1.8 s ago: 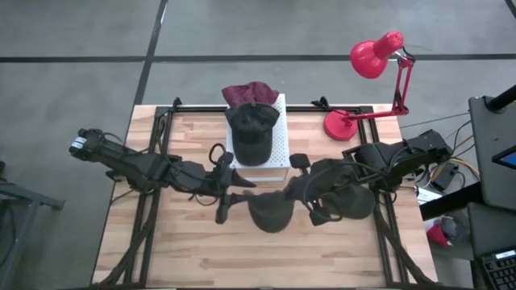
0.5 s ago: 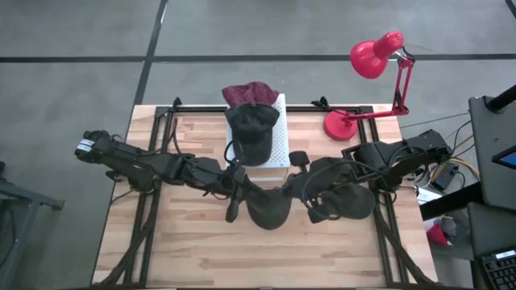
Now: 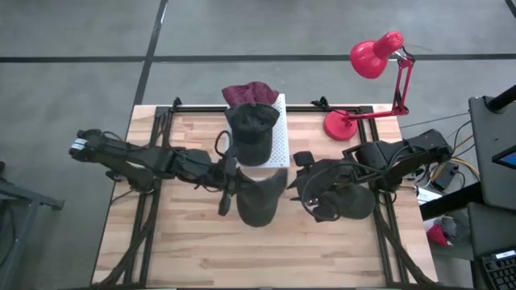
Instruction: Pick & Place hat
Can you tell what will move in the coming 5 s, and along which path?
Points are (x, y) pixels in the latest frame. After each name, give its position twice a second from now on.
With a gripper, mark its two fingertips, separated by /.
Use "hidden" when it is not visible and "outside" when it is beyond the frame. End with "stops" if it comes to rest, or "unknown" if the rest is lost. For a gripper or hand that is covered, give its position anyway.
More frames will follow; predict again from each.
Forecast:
dark grey baseball cap: (260, 198) (257, 170) (256, 151) (253, 143) stops
robot's left gripper: (260, 186)/(260, 187) (254, 159)/(254, 159) (255, 137)/(255, 137) (248, 127)/(248, 127) (242, 123)/(243, 125) (233, 115)/(236, 119) (227, 114)/(229, 119) (236, 138)/(236, 144) (238, 171)/(236, 178) (230, 171)/(228, 180) (230, 173)/(228, 181)
robot's right gripper: (291, 199)/(288, 190) (297, 196)/(294, 186) (299, 196)/(296, 188) (299, 196)/(296, 188) (299, 196)/(296, 188) (299, 191)/(298, 185) (317, 173)/(317, 170) (313, 162)/(312, 159) (302, 189)/(301, 187) (285, 217)/(284, 215) (320, 183)/(321, 181)

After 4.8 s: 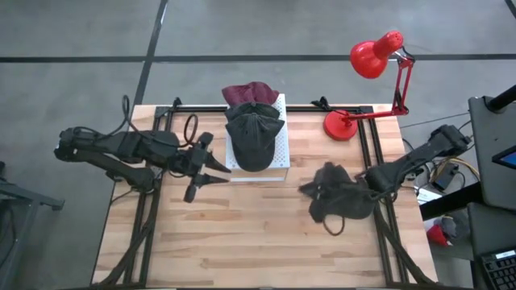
dark grey baseball cap: (346, 196) (346, 196) (346, 196) (346, 196) (331, 202) (331, 202) (329, 203) (323, 205) (313, 200) (301, 184) (287, 164)
robot's right gripper: (297, 192)/(297, 190) (327, 181)/(328, 179) (324, 197)/(324, 196) (328, 199)/(329, 197) (313, 206)/(313, 206) (308, 193)/(308, 193) (309, 195)/(311, 189) (310, 204)/(312, 198) (298, 196)/(298, 196) (296, 177)/(296, 177) (288, 144)/(288, 144)

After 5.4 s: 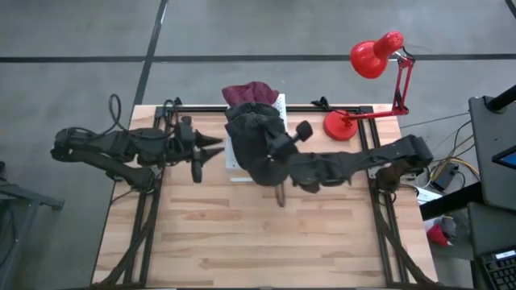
dark grey baseball cap: (267, 155) (259, 139) (255, 134) (255, 136) (254, 136) (254, 136) (255, 136) (254, 137) (254, 140) stops
robot's left gripper: (223, 142)/(225, 150) (219, 135)/(222, 142) (222, 137)/(225, 144) (221, 134)/(224, 141) (221, 135)/(224, 142) (223, 132)/(227, 139) (224, 133)/(228, 139) (224, 133)/(228, 140) (226, 136)/(226, 136) (232, 153)/(232, 154) (230, 152)/(232, 160)
robot's right gripper: (265, 128)/(265, 128) (248, 118)/(248, 118) (243, 113)/(243, 113) (244, 120)/(244, 120) (240, 123)/(241, 123) (241, 123)/(241, 123) (242, 123)/(242, 123) (238, 133)/(238, 133) (248, 136)/(248, 135) stops

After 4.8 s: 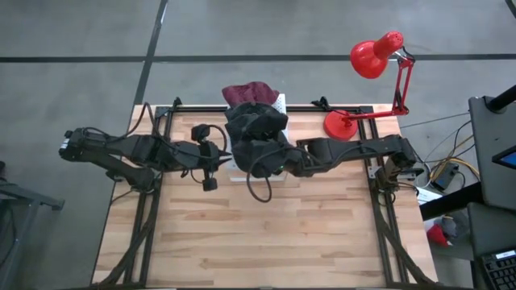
robot's left gripper: (231, 154)/(231, 157) (230, 148)/(232, 159) (235, 150)/(237, 161) (232, 154)/(233, 155) (227, 149)/(227, 149) (226, 139)/(226, 139) (227, 134)/(227, 134) (224, 127)/(224, 127) stops
robot's right gripper: (251, 134)/(251, 134) (251, 136)/(252, 136) (247, 135)/(247, 134) (248, 137)/(248, 136) (252, 148)/(253, 143) (256, 142)/(257, 136) (260, 130)/(262, 124) (265, 177)/(264, 175) (258, 190)/(258, 190) (250, 166)/(250, 166) (250, 162)/(250, 162)

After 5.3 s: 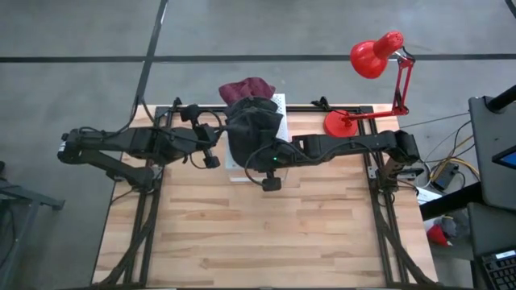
robot's left gripper: (224, 128)/(224, 128) (224, 128)/(224, 131) (214, 117)/(219, 125) (204, 107)/(211, 114) (196, 119)/(203, 125) (199, 134)/(206, 139) (201, 149)/(207, 153) (193, 157)/(199, 159) (191, 168)/(197, 170) stops
robot's right gripper: (251, 162)/(251, 162) (252, 163)/(252, 163) (254, 165)/(254, 165) (256, 165)/(256, 165) (287, 146)/(287, 146) (304, 154)/(304, 154) (302, 167)/(302, 167) (305, 172)/(305, 172) (303, 176)/(303, 176) stops

